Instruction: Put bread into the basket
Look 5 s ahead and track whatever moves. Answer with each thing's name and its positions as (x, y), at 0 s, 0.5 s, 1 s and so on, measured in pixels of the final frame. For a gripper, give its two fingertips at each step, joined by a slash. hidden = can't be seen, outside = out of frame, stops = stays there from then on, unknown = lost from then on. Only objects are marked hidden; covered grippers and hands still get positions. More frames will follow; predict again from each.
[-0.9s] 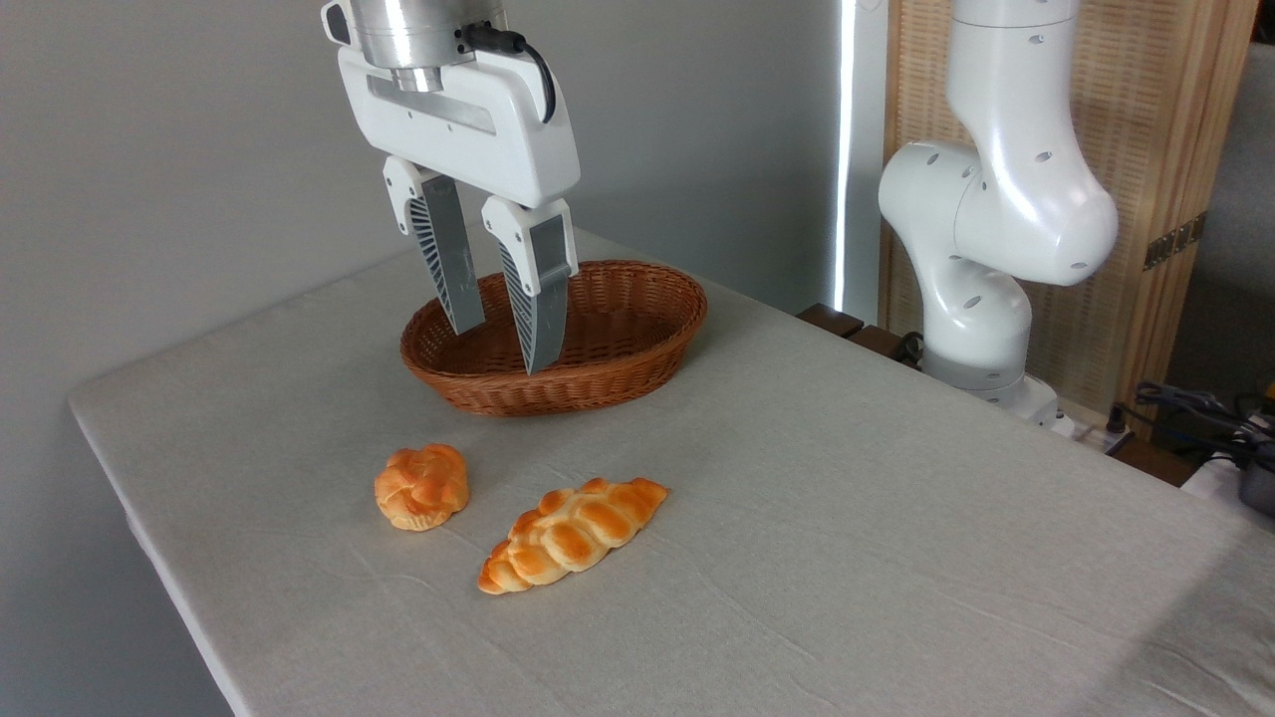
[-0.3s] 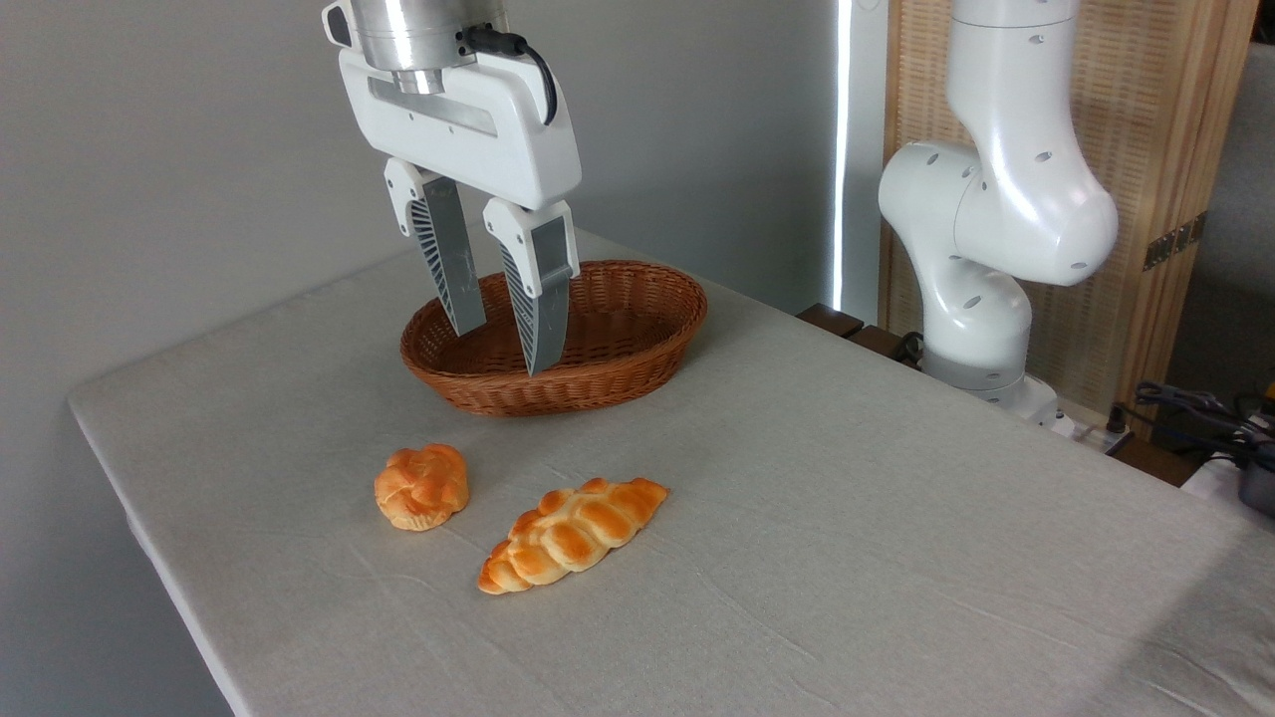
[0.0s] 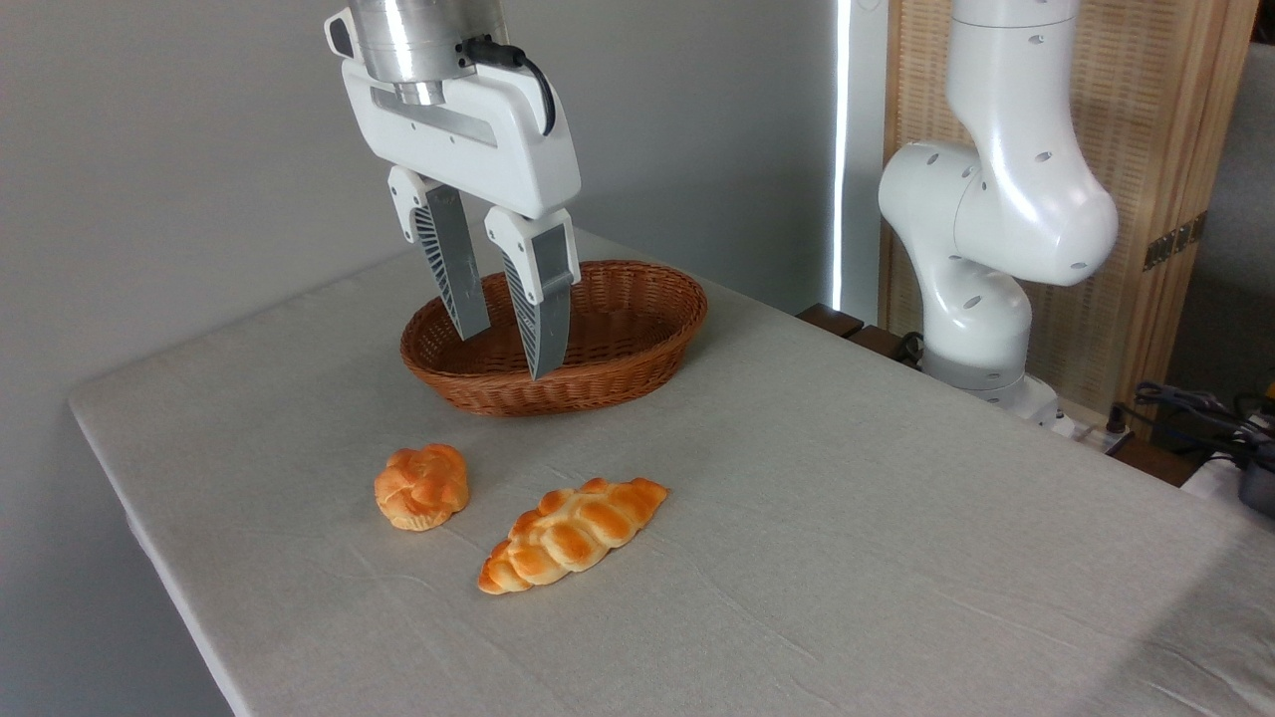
round bread roll: (422, 486) (422, 486) (421, 485) (418, 483) (415, 481) (427, 432) (443, 371) (458, 311) (489, 326) (484, 348) (483, 347)
robot gripper: (476, 333)/(544, 372) (421, 367)/(467, 409) (404, 415)/(431, 457) (410, 462)/(423, 499) (410, 464)/(418, 497) (422, 415)/(427, 444) (436, 354)/(441, 379) (450, 293)/(454, 315) (475, 311)/(485, 331) (470, 333)/(479, 356) (463, 321)/(471, 349)

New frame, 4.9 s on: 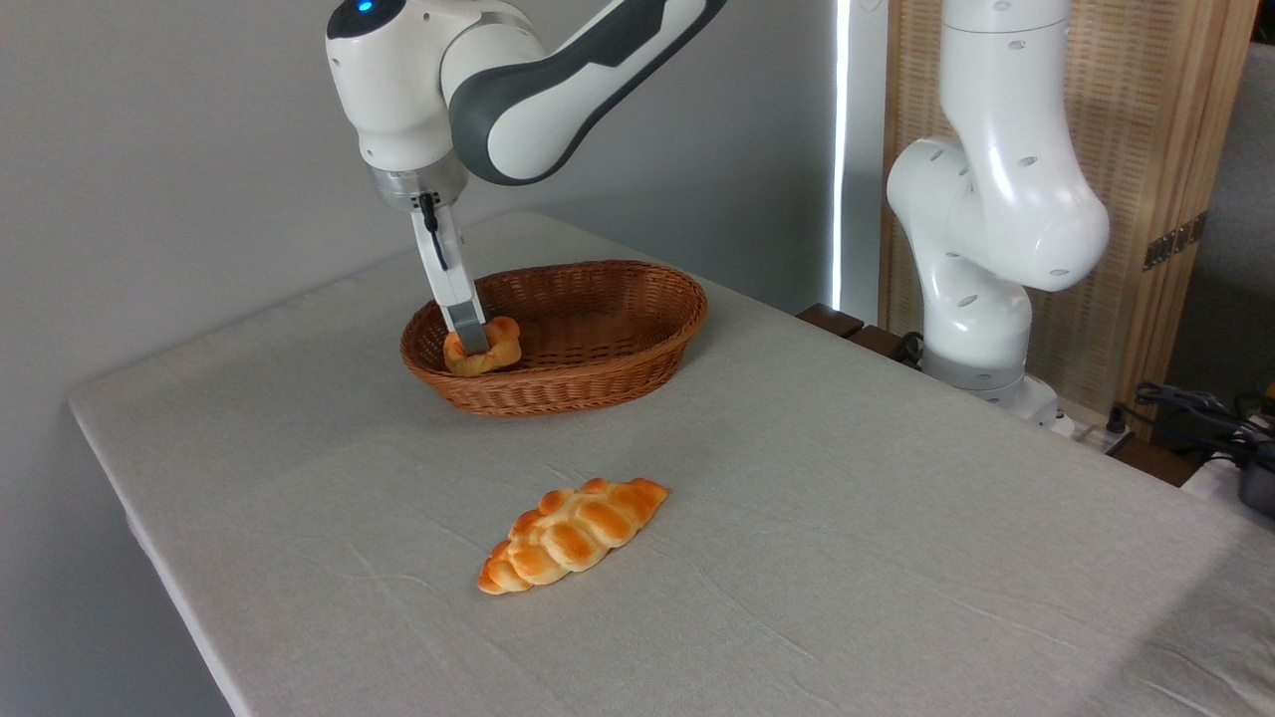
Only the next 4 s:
robot gripper: (468, 327)/(476, 353) (441, 298)/(450, 337) (436, 266)/(467, 316) (446, 270)/(502, 320) (454, 288)/(518, 335) (457, 297)/(522, 342) (459, 302)/(525, 345) stops

